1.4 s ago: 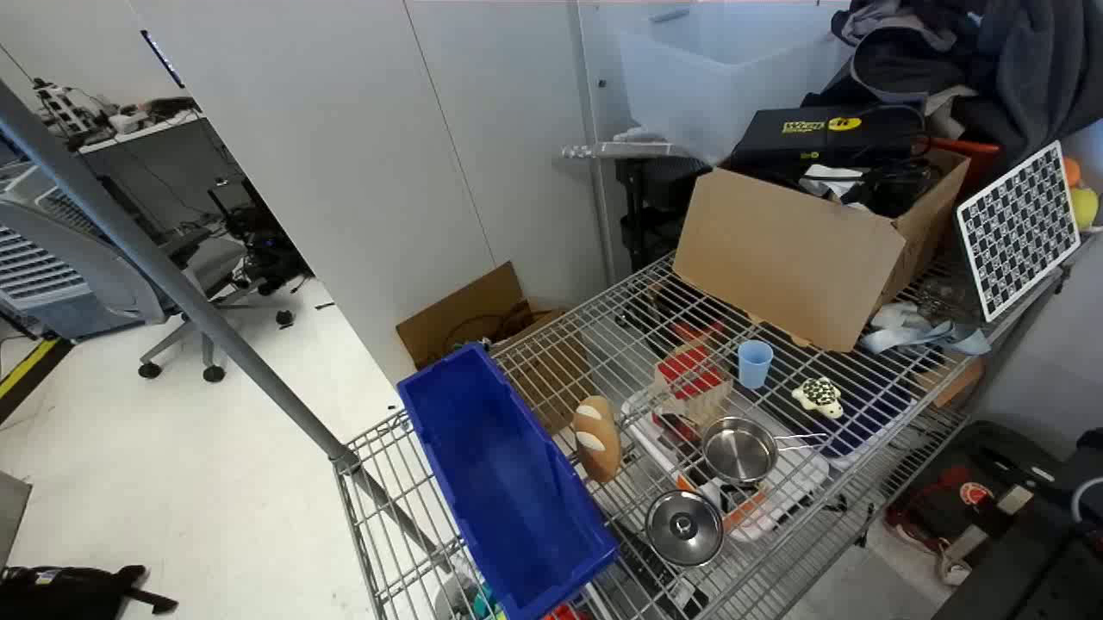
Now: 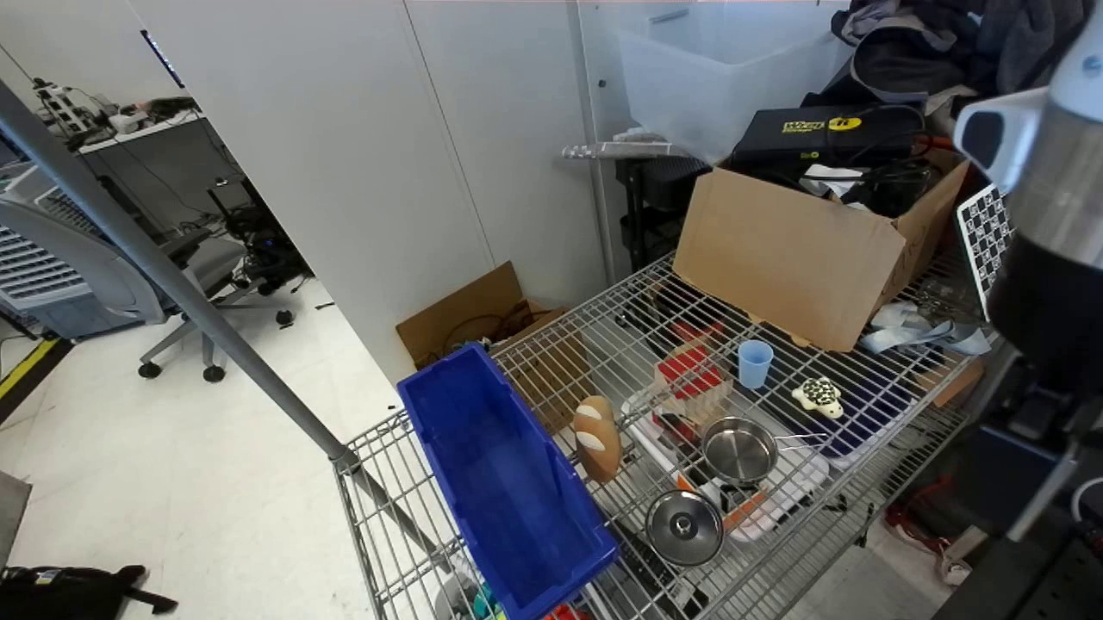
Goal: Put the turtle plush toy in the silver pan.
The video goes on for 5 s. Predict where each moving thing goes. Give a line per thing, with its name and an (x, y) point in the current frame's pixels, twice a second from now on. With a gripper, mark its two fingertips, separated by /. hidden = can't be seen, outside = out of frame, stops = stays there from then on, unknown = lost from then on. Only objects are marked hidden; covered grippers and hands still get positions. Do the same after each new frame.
turtle plush toy: (819, 398) (819, 398) (819, 398) (819, 398) (819, 398) (819, 398) (819, 398) (820, 398) (822, 392) (778, 416) (745, 440)
gripper: (1041, 417)/(979, 512) (923, 359)/(861, 410) (867, 336)/(809, 369) (857, 352)/(802, 381) (849, 364)/(796, 391) (849, 372)/(799, 398) (830, 387)/(807, 398) (819, 391)/(816, 393) (829, 382)/(826, 383) (776, 405)/(773, 407) (743, 436)/(740, 438)

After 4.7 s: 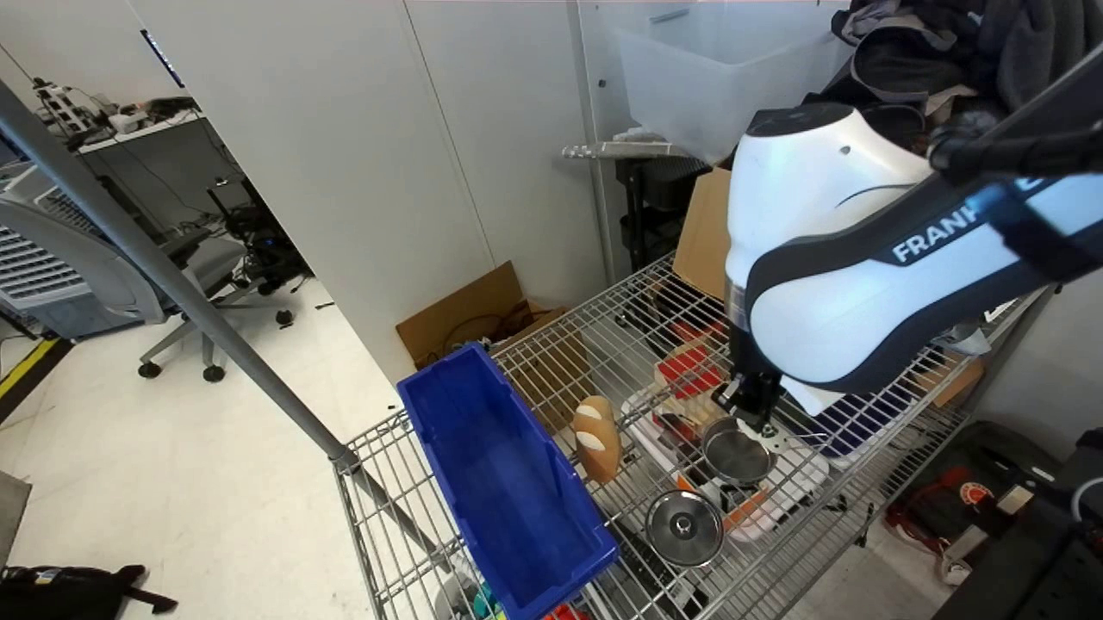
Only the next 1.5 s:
turtle plush toy: (758, 429) (738, 446) (733, 455) (736, 460)
gripper: (762, 420)/(759, 422) (737, 439)/(734, 441) (729, 447)/(720, 453) (760, 435)/(722, 459)

